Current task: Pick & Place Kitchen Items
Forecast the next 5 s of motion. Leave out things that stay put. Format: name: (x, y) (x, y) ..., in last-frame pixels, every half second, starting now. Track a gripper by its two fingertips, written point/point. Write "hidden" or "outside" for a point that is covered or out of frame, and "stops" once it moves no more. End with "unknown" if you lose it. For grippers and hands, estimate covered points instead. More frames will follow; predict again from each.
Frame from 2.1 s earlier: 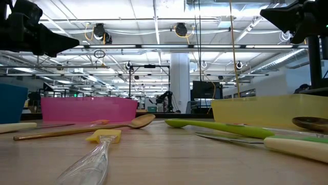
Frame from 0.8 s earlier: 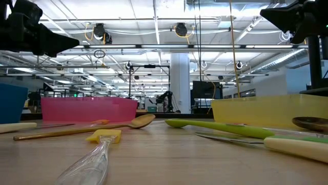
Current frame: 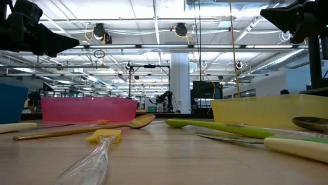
robot's left gripper: (79, 42)/(78, 41) (79, 42)/(78, 41) (79, 42)/(78, 41) (79, 42)/(78, 41) (79, 42)/(78, 41) (79, 42)/(78, 41) (79, 40)/(79, 40) (79, 34)/(78, 33) (80, 18)/(79, 17) (95, 7)/(93, 3) (113, 27)/(113, 21)
robot's right gripper: (260, 16)/(260, 16) (260, 16)/(260, 16) (261, 13)/(261, 13) outside outside outside outside (205, 10)/(206, 10) (202, 15)/(202, 17) stops

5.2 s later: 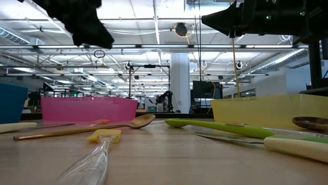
light wooden spoon: (90, 128) (90, 128) (90, 128) (90, 128) (90, 128) (90, 128) (90, 128) (90, 128) (91, 123) (99, 99) (107, 74)
robot's left gripper: (114, 49)/(115, 43) (123, 82)/(126, 77) (126, 111)/(129, 107) (126, 111)/(128, 108) (124, 118)/(127, 116) (125, 120)/(128, 117) (123, 122)/(124, 119) (124, 124)/(127, 122) (125, 129)/(127, 129) (133, 106)/(133, 106) (131, 59)/(131, 59)
robot's right gripper: (201, 16)/(202, 18) (201, 17)/(202, 18) (201, 17)/(202, 19) (201, 18)/(202, 19) (201, 21)/(201, 22) (201, 21)/(201, 22) (201, 20)/(201, 22) (201, 20)/(201, 23) (202, 11)/(202, 15) (201, 22)/(201, 25) (201, 18)/(201, 21)

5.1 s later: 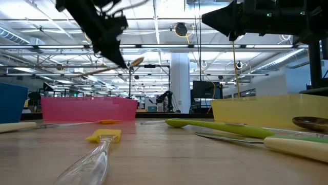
light wooden spoon: (109, 69) (95, 88) (86, 99) hidden hidden hidden hidden hidden hidden hidden hidden
green silicone spoon: (219, 127) (219, 127) (219, 127) (219, 127) (219, 127) (219, 127) (219, 127) (219, 127) (219, 127) (218, 125) (207, 115)
robot's left gripper: (125, 68)/(125, 68) (109, 85)/(109, 85) (102, 112)/(102, 113) (102, 113)/(102, 114) (107, 106)/(106, 108) (123, 67)/(123, 69) (129, 57)/(129, 58) (132, 53)/(132, 54) (132, 53)/(132, 54) (132, 53)/(132, 54) (129, 58)/(129, 58)
robot's right gripper: (202, 13)/(202, 17) (203, 9)/(203, 11) (202, 13)/(202, 16) (201, 20)/(201, 24) (202, 15)/(201, 23) outside (194, 4)/(192, 22) (201, 95)/(204, 100) (198, 126)/(201, 127) (208, 134)/(209, 134) (197, 122)/(198, 122)

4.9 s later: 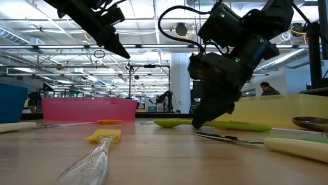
green silicone spoon: (212, 124) (188, 76) (171, 52) (166, 18) (157, 20) (156, 25) (156, 25) (155, 29) (147, 37) (126, 31) hidden
robot's left gripper: (130, 57)/(130, 57) (127, 61)/(125, 60) (122, 72)/(120, 70) (137, 34)/(136, 30) (157, 38)/(158, 34) (158, 39)/(160, 33) (168, 37)/(171, 31) (168, 38)/(169, 37) (161, 55)/(161, 54) (126, 51)/(126, 51) (98, 83)/(99, 83)
robot's right gripper: (205, 131)/(205, 131) (176, 70)/(176, 71) (163, 45)/(164, 46) (159, 1)/(159, 3) (152, 15)/(152, 16) (152, 16)/(152, 18) (151, 17)/(151, 19) (151, 18)/(151, 19) (151, 36)/(154, 41) (152, 45)/(155, 49) (151, 43)/(154, 48)

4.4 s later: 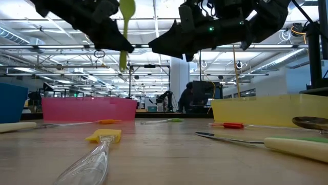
dark wooden spoon: (317, 125) (317, 125) (317, 125) (317, 125) (317, 125) (317, 125) (317, 125) (317, 125) (317, 125) (318, 125) (302, 131)
robot's left gripper: (133, 50)/(133, 49) (101, 79)/(102, 79) (89, 105)/(90, 105) (86, 114)/(86, 115) (87, 111)/(89, 113) (97, 85)/(100, 86) (125, 54)/(126, 51) (130, 63)/(130, 62) (137, 64)/(138, 62) stops
robot's right gripper: (152, 45)/(155, 50) (152, 43)/(154, 48) (152, 47)/(155, 52) (152, 47)/(155, 52) (152, 47)/(155, 52) (152, 41)/(155, 49) (200, 57)/(198, 66) (317, 84)/(294, 89) outside/(311, 115) outside/(298, 131) (308, 136)/(302, 135)

